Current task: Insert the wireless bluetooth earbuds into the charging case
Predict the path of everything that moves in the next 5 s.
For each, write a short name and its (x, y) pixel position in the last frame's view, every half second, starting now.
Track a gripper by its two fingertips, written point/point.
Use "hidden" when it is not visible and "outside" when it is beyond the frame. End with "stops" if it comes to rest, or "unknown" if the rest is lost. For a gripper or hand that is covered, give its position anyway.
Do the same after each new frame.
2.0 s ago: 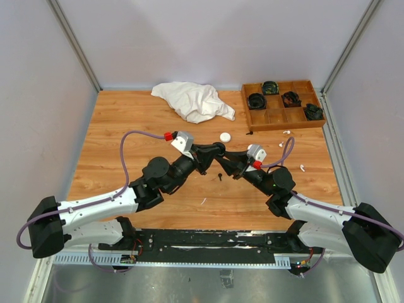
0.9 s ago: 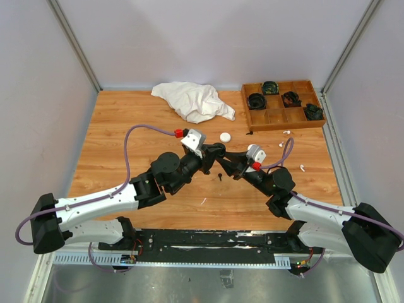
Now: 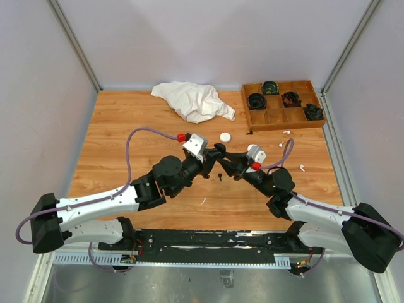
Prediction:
black round charging case: (220, 150) (220, 149) (218, 150) (216, 152) (214, 154) (214, 160) (213, 164) (215, 166) (233, 180) (243, 191) (242, 192)
robot's left gripper: (217, 150)/(219, 152) (215, 149)/(223, 154) (222, 153)/(232, 159) (216, 148)/(228, 154) (200, 137)/(212, 142) (210, 149)/(218, 154) (212, 154)/(219, 160) (196, 142)/(208, 148) (152, 142)/(175, 140) (139, 138)/(163, 137) (139, 142)/(163, 142)
robot's right gripper: (216, 156)/(219, 152) (216, 155)/(220, 151) (217, 155)/(220, 151) (217, 155)/(220, 151) (213, 160)/(216, 155) (209, 165)/(211, 160) (209, 165)/(211, 160) (214, 168)/(216, 165) (235, 180)/(238, 178) (242, 195)/(245, 195) (240, 195)/(248, 196)

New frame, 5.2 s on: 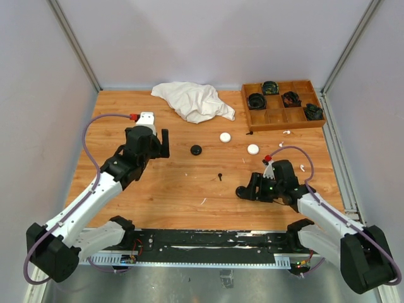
black round charging case: (196, 150) (196, 150) hidden hidden hidden hidden hidden hidden (213, 158) (213, 157) (215, 160)
robot's left gripper: (143, 143)/(166, 143) (162, 150)/(182, 149) (182, 148)/(199, 150) (188, 148)/(201, 153) (193, 148)/(203, 151) (193, 152)/(203, 156) (202, 153)/(212, 159) (207, 152)/(216, 160) (210, 153)/(219, 163) (210, 153)/(219, 164) (207, 156)/(217, 170)
robot's right gripper: (242, 196)/(252, 198) (246, 183)/(262, 180) (237, 171)/(254, 162) (238, 168)/(255, 159) (238, 168)/(255, 159) (237, 163)/(253, 154) (230, 159)/(244, 150) (223, 156)/(232, 149) (213, 160)/(219, 155) (213, 159)/(215, 157) (217, 161)/(219, 157)

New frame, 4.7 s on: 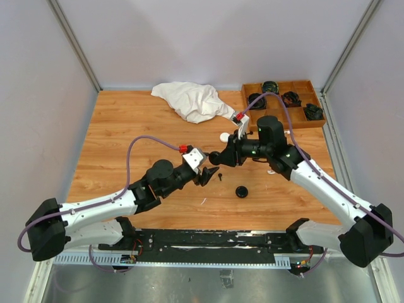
black round charging case: (215, 158) (216, 162) (216, 166) (215, 172) (215, 173) (213, 173) stops
robot's left gripper: (209, 155)/(219, 167) (204, 155)/(212, 168) (213, 169)/(216, 179) (216, 173)/(217, 180) (217, 176)/(217, 182) (214, 175)/(214, 181) stops
robot's right gripper: (214, 160)/(217, 157) (218, 165)/(220, 161) (218, 169)/(218, 164) (217, 175)/(216, 170) (216, 179)/(215, 171) (218, 176)/(217, 166) (215, 174)/(215, 169) (214, 176)/(214, 171) (214, 175)/(214, 170) (214, 175)/(214, 170) (214, 175)/(214, 167)

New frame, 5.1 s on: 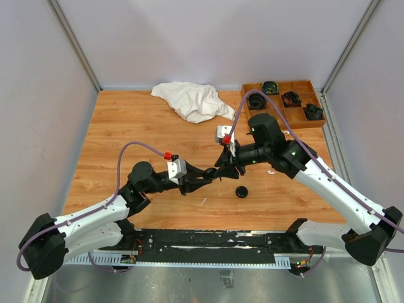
black round charging case: (210, 174) (207, 175) (198, 175) (193, 174) (191, 173) (191, 174) (191, 174) (190, 171) (188, 167) stops
black earbud: (220, 177) (220, 177) (220, 177) (220, 177) (220, 177) (220, 177) (220, 177) (223, 167) hidden hidden hidden
robot's left gripper: (211, 175)/(212, 181) (208, 178)/(209, 183) (196, 181)/(198, 185) (192, 177)/(195, 181) (192, 176)/(194, 180) (191, 177)/(194, 181) (191, 177)/(194, 181) (191, 175)/(194, 178) (190, 169)/(193, 173) (192, 166)/(195, 170) (193, 166)/(196, 171)
robot's right gripper: (214, 174)/(215, 166) (213, 171)/(215, 160) (217, 167)/(224, 155) (218, 173)/(226, 165) (217, 178)/(224, 173) (217, 177)/(222, 174) (218, 176)/(221, 174) (220, 166)/(222, 164) (218, 155)/(221, 153) (206, 155)/(208, 153) (195, 160)/(198, 157)

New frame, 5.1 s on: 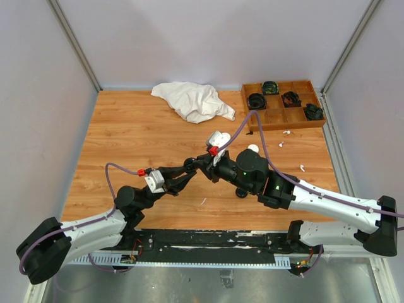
robot's right gripper: (194, 161)/(196, 157) (190, 162)/(193, 159) (189, 164)/(193, 158) (192, 164)/(201, 152) (219, 144)/(232, 135) (245, 136)/(259, 135) (248, 136)/(258, 139) (247, 128)/(255, 131) (249, 130)/(254, 132) (249, 133)/(252, 134) (241, 145)/(244, 145)

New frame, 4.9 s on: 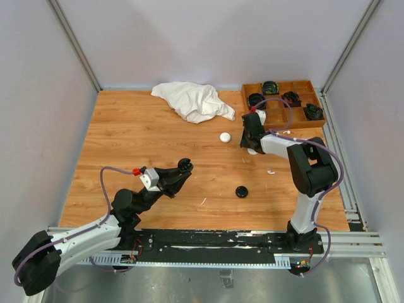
black round charging case: (185, 165) (184, 166) (185, 167) (186, 167) (186, 167) (187, 168) (189, 167) (193, 166) (197, 165) stops
robot's left gripper: (187, 168)/(191, 172) (187, 168)/(190, 172) (188, 169)/(191, 173) (188, 169)/(191, 174) (188, 170)/(191, 174) (189, 171)/(192, 175) (191, 170)/(194, 174) (193, 167)/(196, 171) (199, 168)/(202, 173) stops
robot's right gripper: (244, 142)/(247, 143) (230, 161)/(233, 161) (231, 176)/(235, 173) (230, 174)/(237, 171) (229, 174)/(234, 171) (231, 175)/(234, 173) (231, 163)/(233, 161) (224, 151)/(226, 148) (209, 155)/(210, 152) (198, 163)/(199, 159) (197, 166)/(197, 162)

